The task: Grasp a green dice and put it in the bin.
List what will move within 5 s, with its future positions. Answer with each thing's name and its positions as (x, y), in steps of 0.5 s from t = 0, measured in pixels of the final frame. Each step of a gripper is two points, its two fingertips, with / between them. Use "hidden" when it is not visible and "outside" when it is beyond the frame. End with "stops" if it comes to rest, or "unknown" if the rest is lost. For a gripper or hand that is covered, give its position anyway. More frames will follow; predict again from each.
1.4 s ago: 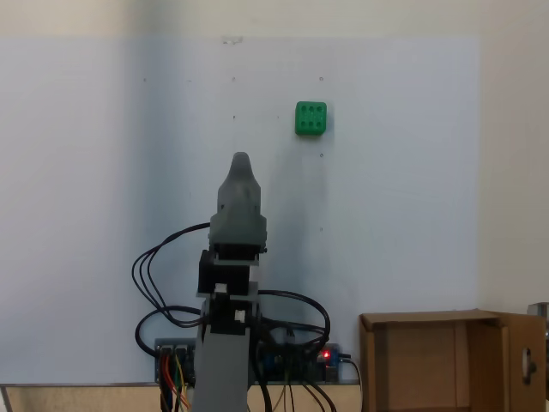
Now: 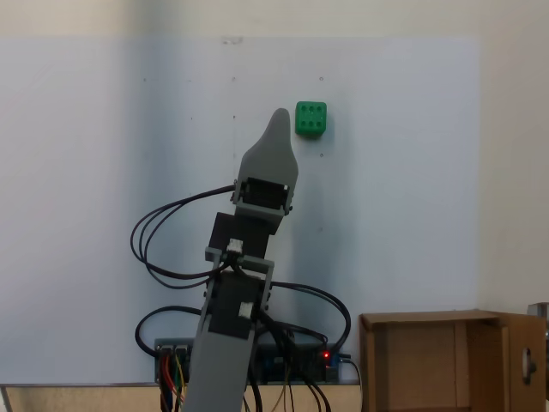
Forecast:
gripper: (281, 109)/(270, 134) (289, 116)/(274, 161) (279, 185)/(268, 233) (295, 157)/(286, 206) (307, 120)/(300, 168) (299, 100)/(295, 148) (306, 95)/(300, 142) (307, 79)/(302, 127) (312, 64)/(307, 113) (314, 76)/(308, 124) (318, 78)/(312, 125)

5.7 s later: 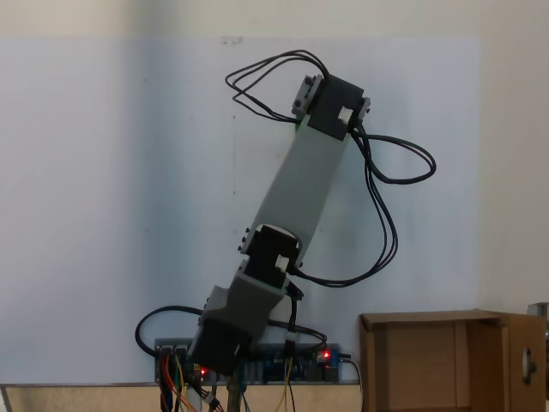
green dice: (311, 118) hidden hidden hidden hidden hidden hidden hidden hidden (460, 341) (450, 391)
gripper: (316, 95)/(309, 139) (313, 89)/(307, 133) (310, 89)/(305, 132) (312, 93)/(306, 132) (311, 99)/(306, 131) (306, 111)/(304, 132) (311, 108)/(308, 131) (349, 135)/(340, 159) (405, 205)/(386, 225) (488, 338)/(459, 343) (480, 394)/(453, 393)

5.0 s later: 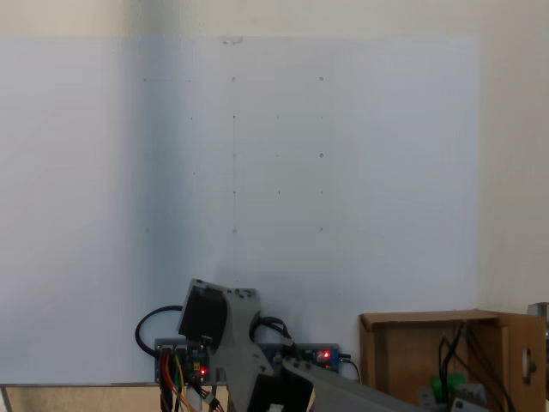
green dice: (450, 391) (444, 371) (443, 377) hidden (443, 379) stops
gripper: (480, 394)/(453, 393) (472, 390)/(438, 390) (483, 388)/(435, 388) (516, 296)/(462, 300) (454, 150)/(405, 179) (324, 60)/(301, 110) (258, 54)/(249, 107) (241, 76)/(236, 123) (192, 63)/(197, 105) (232, 61)/(229, 97) (225, 92)/(223, 117)

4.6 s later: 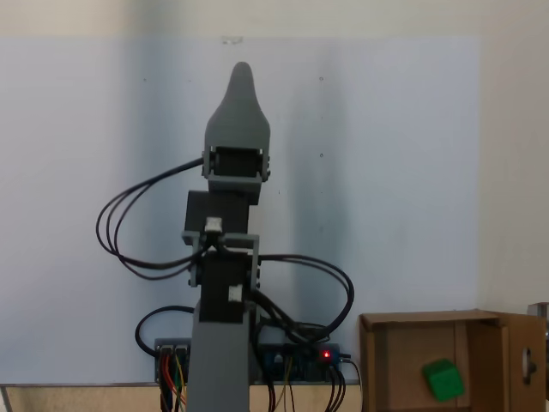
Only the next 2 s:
gripper: (239, 63)/(235, 96) (229, 107)/(227, 134) (232, 124)/(230, 148) (230, 139)/(228, 153) (224, 147)/(222, 148)

